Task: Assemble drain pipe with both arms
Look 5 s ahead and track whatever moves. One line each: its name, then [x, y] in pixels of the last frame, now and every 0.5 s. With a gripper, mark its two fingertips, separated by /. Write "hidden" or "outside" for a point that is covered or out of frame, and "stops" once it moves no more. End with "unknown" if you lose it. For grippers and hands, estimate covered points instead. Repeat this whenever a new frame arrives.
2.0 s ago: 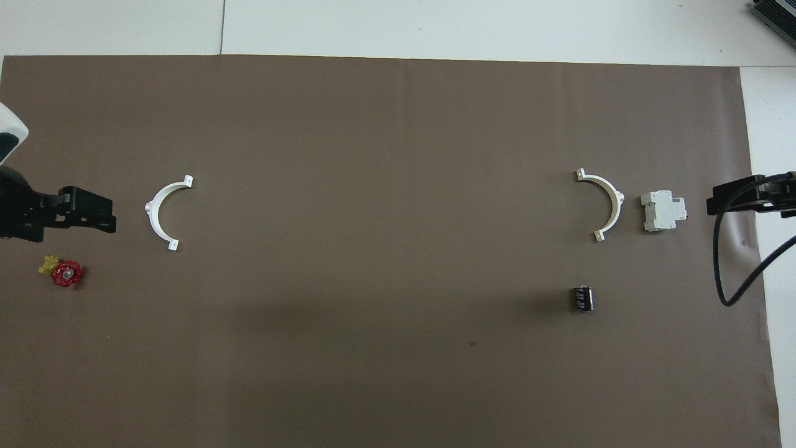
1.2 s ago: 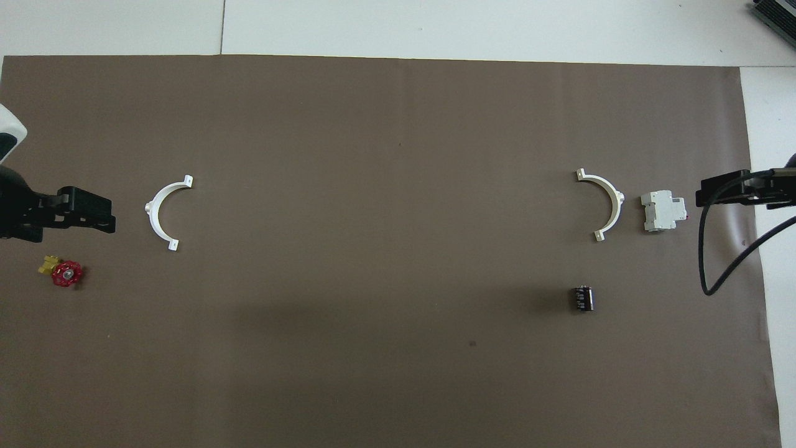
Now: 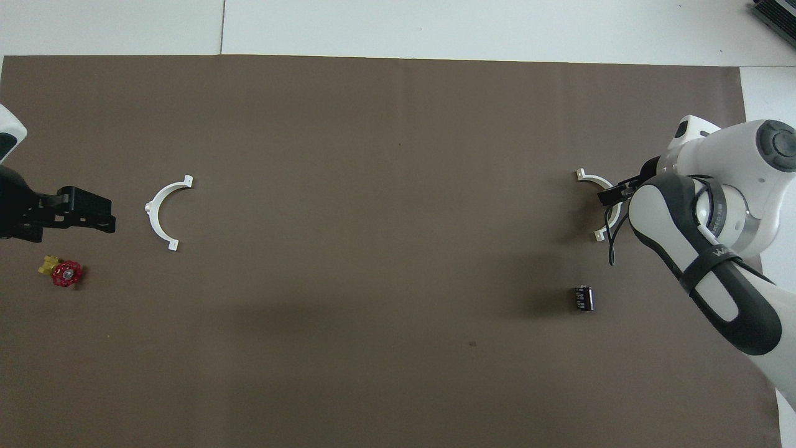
white half-ring pipe clamp: [603, 204] [603, 204] [600, 194] [541, 189] [462, 198] [424, 211] [407, 220] [406, 221] [400, 230] stops
robot's right gripper: [638, 179]/[601, 194] [625, 184]/[602, 197] [615, 185]/[608, 189] [565, 170]/[556, 173] [471, 189]/[462, 192] [438, 201]/[429, 203] [422, 212]/[413, 214] [421, 214]/[412, 216] [421, 215]/[398, 221] [506, 185]/[456, 188] [627, 196]/[574, 185]

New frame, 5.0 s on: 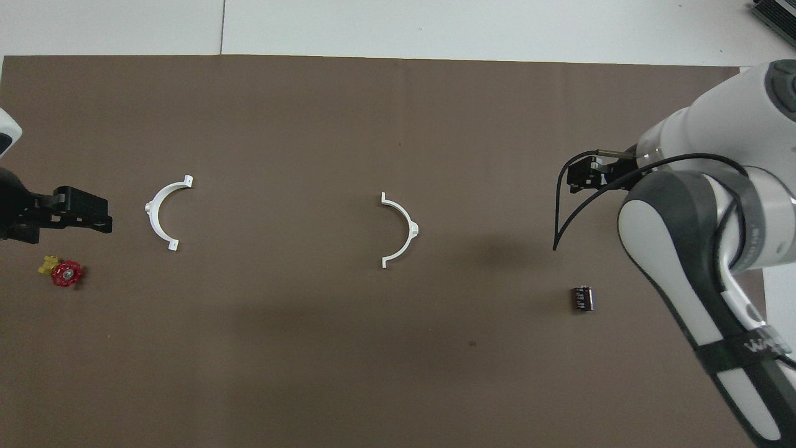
white half-ring pipe clamp: [167, 212] [167, 212] [167, 212] [167, 212] [167, 212] [167, 212] [168, 212] [171, 213] [148, 206] [122, 204] [193, 205]
robot's left gripper: [99, 223]/[29, 233] [115, 215]/[58, 228] [156, 217]/[109, 230] [172, 222]/[129, 237] [173, 217]/[132, 233] [168, 217]/[127, 233] [163, 217]/[141, 225] [156, 219]/[153, 220] [123, 215]/[119, 216] [96, 215]/[92, 216] [181, 215]/[177, 217]
robot's right gripper: [627, 196]/[574, 185] [732, 201]/[675, 193] outside/[748, 209] outside/[731, 218] [794, 215]/[725, 214] [779, 214]/[710, 216] stops

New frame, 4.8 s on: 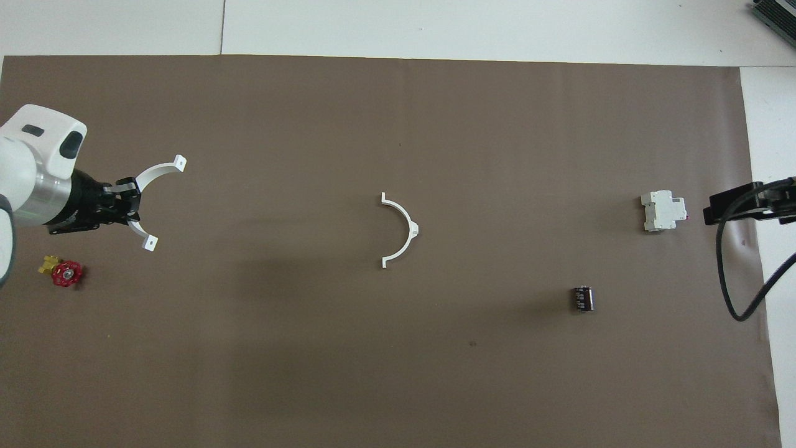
white half-ring pipe clamp: [151, 200] [253, 212] [315, 215] [326, 215] [339, 219] [353, 223] [360, 226] stops
robot's left gripper: [130, 212]/[126, 214] [254, 231]/[250, 233] [308, 232]/[304, 234] [315, 226]/[312, 228] [329, 227]/[326, 229] [345, 234]/[342, 236] [351, 236]/[348, 238] stops

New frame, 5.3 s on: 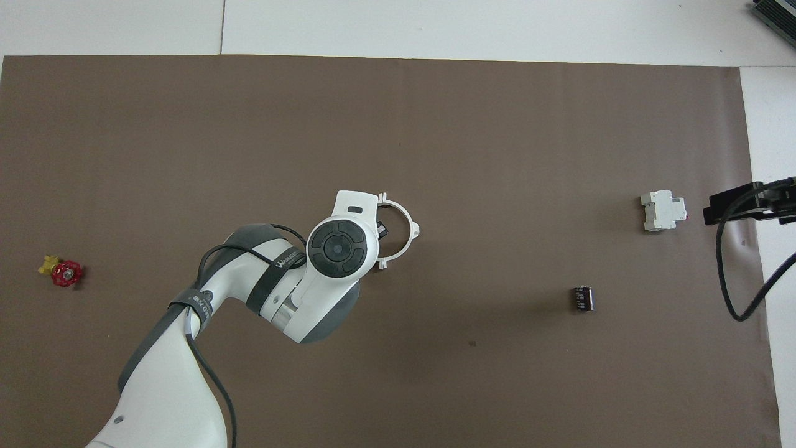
robot's left gripper: [359, 242]/[356, 244] [359, 242]/[356, 244] [370, 232]/[343, 253] [358, 219]/[322, 245] [224, 191]/[172, 212] [89, 206]/[24, 218] [113, 227]/[44, 233] [142, 230]/[79, 233] [127, 225]/[62, 227] [113, 226]/[45, 227] [119, 233]/[52, 233]

